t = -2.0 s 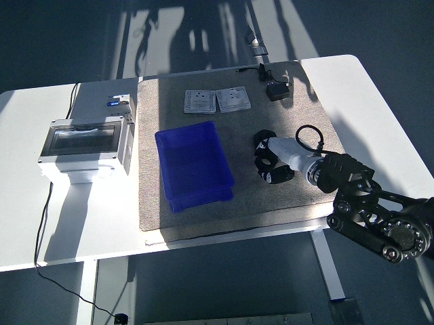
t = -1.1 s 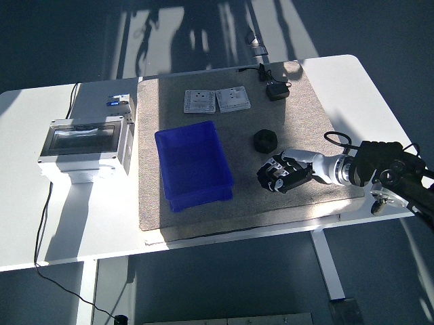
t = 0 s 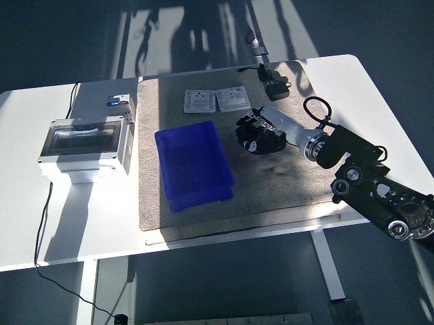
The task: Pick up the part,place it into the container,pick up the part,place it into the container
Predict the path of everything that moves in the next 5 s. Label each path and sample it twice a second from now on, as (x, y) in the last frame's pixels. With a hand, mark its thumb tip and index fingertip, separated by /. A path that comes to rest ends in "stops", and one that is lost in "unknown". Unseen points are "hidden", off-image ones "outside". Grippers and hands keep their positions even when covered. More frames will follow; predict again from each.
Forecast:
black hex nut: (248, 133) (253, 79) (230, 98) (212, 131) (212, 141) (216, 144) (215, 149) (210, 159) (218, 174) (225, 181) (225, 181)
five-fingered robot hand: (244, 144)/(238, 124) (244, 93)/(241, 69) (222, 112)/(220, 85) (206, 145)/(202, 119) (207, 155)/(203, 130) (212, 158)/(207, 133) (212, 164)/(206, 138) (207, 175)/(201, 148) (203, 180)/(199, 143) (229, 148)/(239, 104) (252, 154)/(266, 114)

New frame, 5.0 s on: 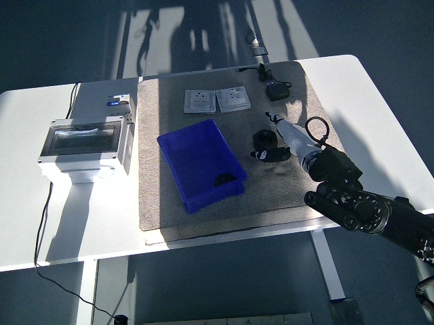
black hex nut: (265, 141) (265, 142) (261, 146) (264, 145) (270, 137) (246, 118) (212, 144) (205, 160) (196, 160) (193, 161) (193, 161)
five-fingered robot hand: (252, 154)/(266, 114) (252, 164)/(263, 129) (258, 159)/(262, 134) (261, 159)/(264, 133) (267, 151)/(271, 123) (245, 134)/(249, 104) (216, 160)/(212, 127) (212, 174)/(205, 143) (229, 161)/(226, 136) (276, 137)/(278, 119) (256, 144)/(252, 130)

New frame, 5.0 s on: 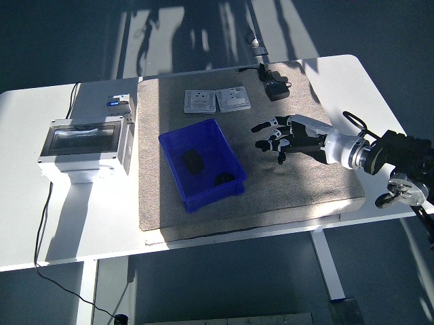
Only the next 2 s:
five-fingered robot hand: (256, 144)/(252, 130) (278, 100)/(283, 77) (336, 56)/(363, 24) (382, 63)/(415, 37) (400, 72)/(432, 56)

